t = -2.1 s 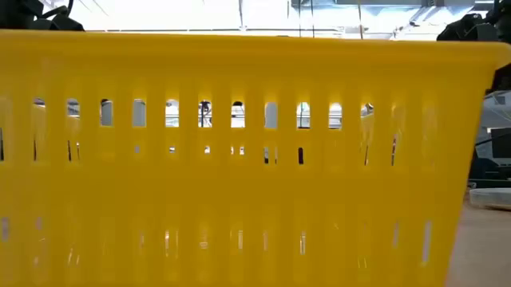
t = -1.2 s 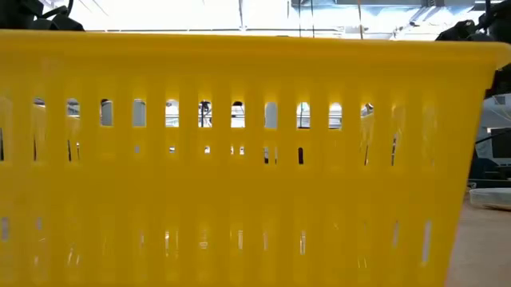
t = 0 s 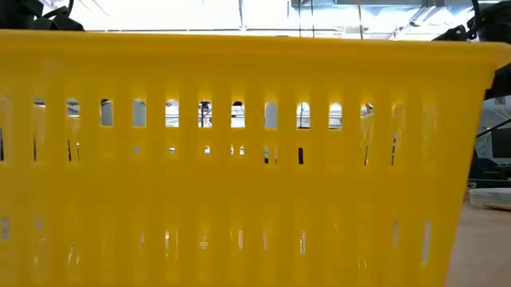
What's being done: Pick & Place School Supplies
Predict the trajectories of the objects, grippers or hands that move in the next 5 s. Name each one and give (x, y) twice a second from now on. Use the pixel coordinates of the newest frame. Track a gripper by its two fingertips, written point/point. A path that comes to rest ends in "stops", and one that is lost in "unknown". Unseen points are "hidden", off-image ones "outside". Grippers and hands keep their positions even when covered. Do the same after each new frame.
right gripper: (407, 159)/(412, 159) (398, 162)/(405, 162) (389, 172)/(401, 172) (386, 185)/(404, 185) (383, 199)/(407, 199) (383, 204)/(407, 204) (393, 203)/(399, 203) (371, 175)/(378, 175) (372, 195)/(379, 195) (371, 203)/(383, 203) (363, 195)/(384, 195)

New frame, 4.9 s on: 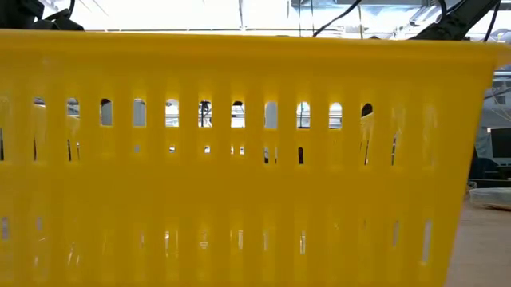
right gripper: (367, 203)/(388, 203) (341, 172)/(362, 172) (302, 178)/(324, 178) (279, 191)/(301, 191) (276, 197)/(299, 197) (274, 203)/(296, 203) (274, 206)/(295, 206) (276, 207)/(295, 207) (275, 206)/(291, 206) stops

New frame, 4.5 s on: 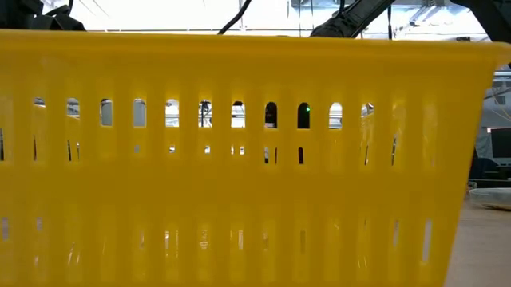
right gripper: (271, 204)/(291, 204) (271, 204)/(291, 204) (271, 204)/(292, 204) (272, 205)/(292, 205) (275, 209)/(292, 209) (279, 209)/(286, 209) (279, 207)/(286, 207) (279, 207)/(286, 207) (286, 182)/(292, 182) (307, 191)/(314, 191) (311, 196)/(322, 196)

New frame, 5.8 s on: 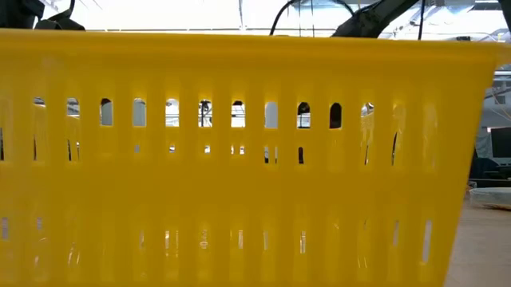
right gripper: (318, 204)/(335, 204) (331, 189)/(349, 189) (344, 175)/(362, 175) (343, 175)/(362, 175) (340, 176)/(359, 176) (342, 179)/(359, 179) (343, 182)/(359, 182) (334, 180)/(350, 180) (322, 173)/(337, 173) (326, 166)/(340, 166) (337, 171)/(351, 171)

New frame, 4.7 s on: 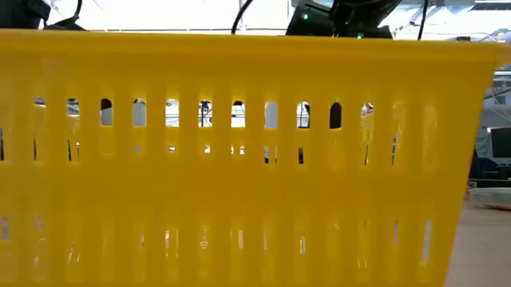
left gripper: (104, 150)/(100, 150) (104, 150)/(100, 150) (104, 150)/(100, 150) (104, 150)/(100, 150) (104, 158)/(99, 158) (105, 169)/(99, 169) (111, 168)/(100, 168) (128, 179)/(103, 179) (136, 192)/(109, 192) (142, 206)/(116, 206) (136, 206)/(122, 206)
right gripper: (329, 169)/(343, 169) (337, 180)/(351, 180) (339, 196)/(353, 196) (344, 203)/(356, 203) (337, 188)/(347, 188) (326, 168)/(335, 168) (319, 141)/(327, 141) (341, 120)/(349, 120) (349, 115)/(357, 115) stops

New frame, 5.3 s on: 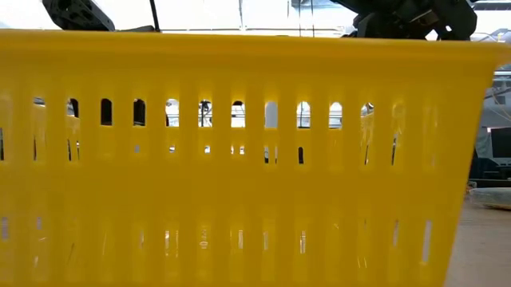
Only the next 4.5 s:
left gripper: (133, 206)/(126, 206) (141, 193)/(134, 193) (163, 159)/(157, 159) (176, 144)/(169, 144) (188, 128)/(181, 128) (201, 112)/(193, 112) (204, 114)/(195, 114) (212, 116)/(191, 116) (223, 115)/(185, 115) (226, 113)/(188, 113)
right gripper: (351, 113)/(359, 113) (350, 113)/(358, 113) (343, 108)/(351, 108) (344, 104)/(353, 104) (344, 100)/(355, 100) (345, 96)/(356, 96) stops

